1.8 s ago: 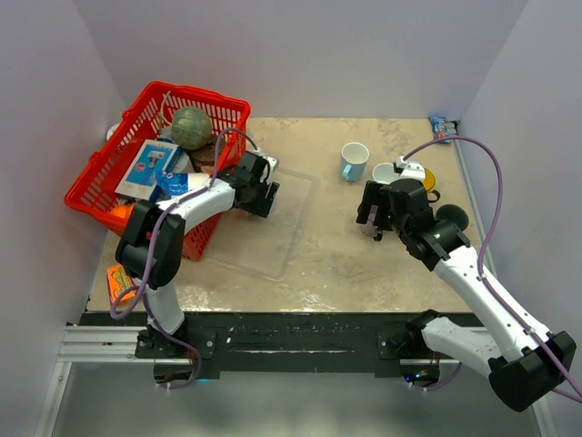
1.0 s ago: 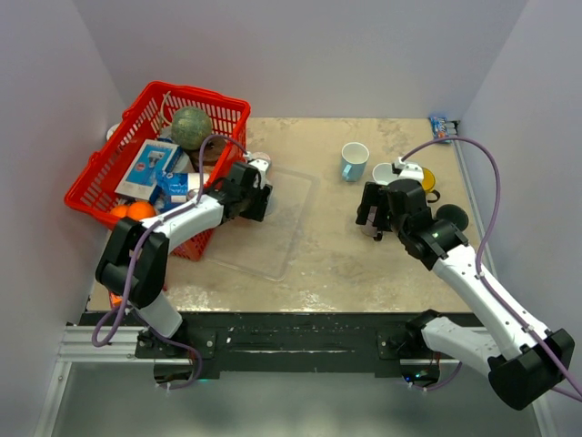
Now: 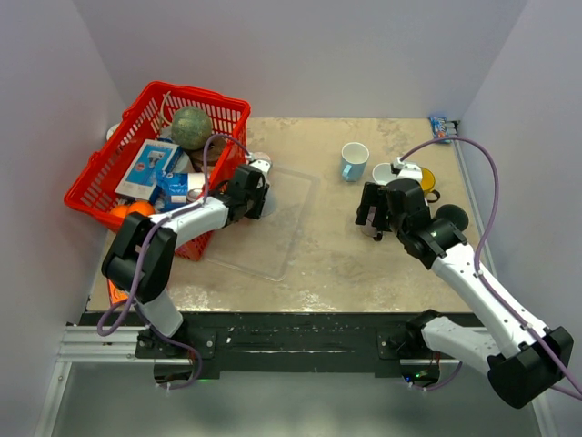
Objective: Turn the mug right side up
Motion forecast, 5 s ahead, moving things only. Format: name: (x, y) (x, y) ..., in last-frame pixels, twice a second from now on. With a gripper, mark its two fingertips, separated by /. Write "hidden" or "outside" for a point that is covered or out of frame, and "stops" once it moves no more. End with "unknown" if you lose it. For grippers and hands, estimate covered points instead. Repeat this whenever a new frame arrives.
pale blue-grey footed mug: (265, 201) (266, 201) (269, 200) (280, 191) (296, 182) (305, 182) (309, 179) (311, 177) (309, 173) stops
robot's left gripper: (247, 205)/(258, 209) (254, 207)/(259, 209) (258, 208)/(262, 210) (270, 191)/(274, 191) (282, 184)/(286, 184) (289, 178)/(292, 178) (292, 188)/(292, 185) (292, 186)/(291, 183) (293, 184)/(291, 181) (293, 180)/(291, 178) (296, 184)/(295, 182)
robot's right gripper: (359, 210)/(391, 214) (358, 211)/(390, 214) (354, 213)/(385, 216) (322, 228)/(343, 226) (293, 230)/(306, 224) (290, 216)/(298, 221) (285, 207)/(292, 213) (288, 201)/(295, 206) (295, 195)/(300, 199) (293, 189)/(297, 192) (296, 188)/(297, 188)

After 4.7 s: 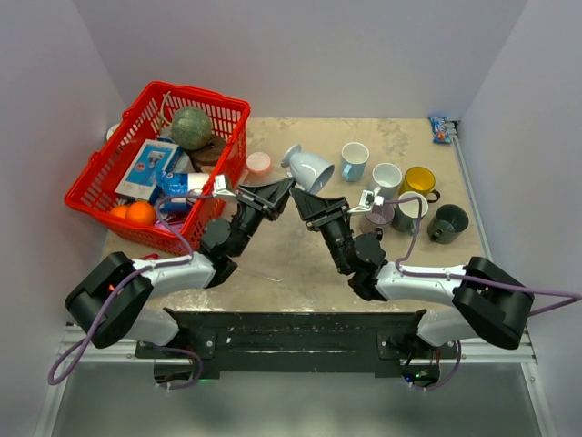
pale blue-grey footed mug: (308, 170) (308, 171) (321, 181) (338, 198) (344, 203) hidden hidden hidden (345, 203) stops
robot's left gripper: (295, 182)/(294, 180) (298, 185)/(297, 183) (302, 205)/(303, 191) (274, 227)/(294, 216) (257, 230)/(283, 222) (249, 230)/(277, 223) (246, 210)/(279, 211) (247, 186)/(276, 200) (236, 175)/(258, 191) (240, 169)/(261, 186) (242, 176)/(260, 192)
robot's right gripper: (294, 188)/(297, 191) (298, 189)/(299, 190) (316, 198)/(319, 199) (336, 218)/(340, 219) (340, 225)/(344, 225) (342, 220)/(346, 220) (334, 216)/(355, 216) (341, 195)/(370, 198) stops

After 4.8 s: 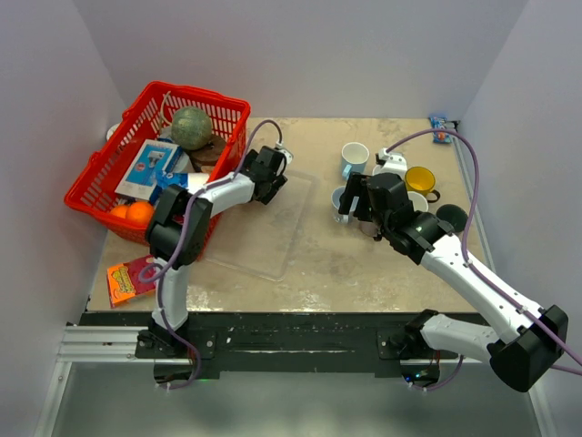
pink mug: hidden hidden hidden hidden (275, 177) (290, 175) (311, 169) (317, 175) (318, 173) (322, 179) (342, 212)
robot's left gripper: (239, 175)/(259, 192) (248, 181)/(259, 190) (249, 178)/(264, 189) (256, 181)/(260, 183) (259, 183)/(262, 184) (276, 182)/(279, 183) (301, 189)/(303, 187) (312, 198)/(313, 196) (312, 196)/(313, 195) (311, 202)/(315, 198) (269, 189)/(291, 190)
robot's right gripper: (342, 197)/(371, 201) (342, 199)/(370, 203) (341, 204)/(368, 208) (340, 206)/(367, 210) (336, 208)/(363, 211) (320, 216)/(343, 217) (307, 216)/(323, 214) (310, 202)/(320, 202) (315, 198)/(316, 198) (320, 201)/(322, 201) (345, 231)/(348, 232)

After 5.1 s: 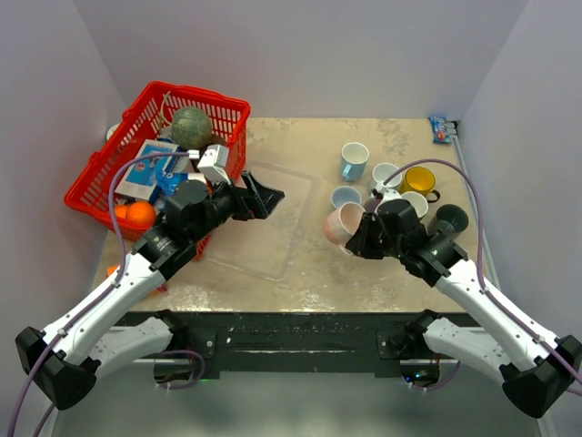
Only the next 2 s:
pink mug: (345, 225) (356, 242) (352, 248) stops
robot's left gripper: (256, 192)/(282, 193) (241, 198)/(270, 198) (240, 200)/(269, 200) (236, 199)/(266, 200) (207, 196)/(241, 196)
robot's right gripper: (349, 244)/(352, 244) (358, 264)/(362, 264) (353, 271)/(357, 271) (340, 262)/(368, 264) (370, 216)/(406, 225)

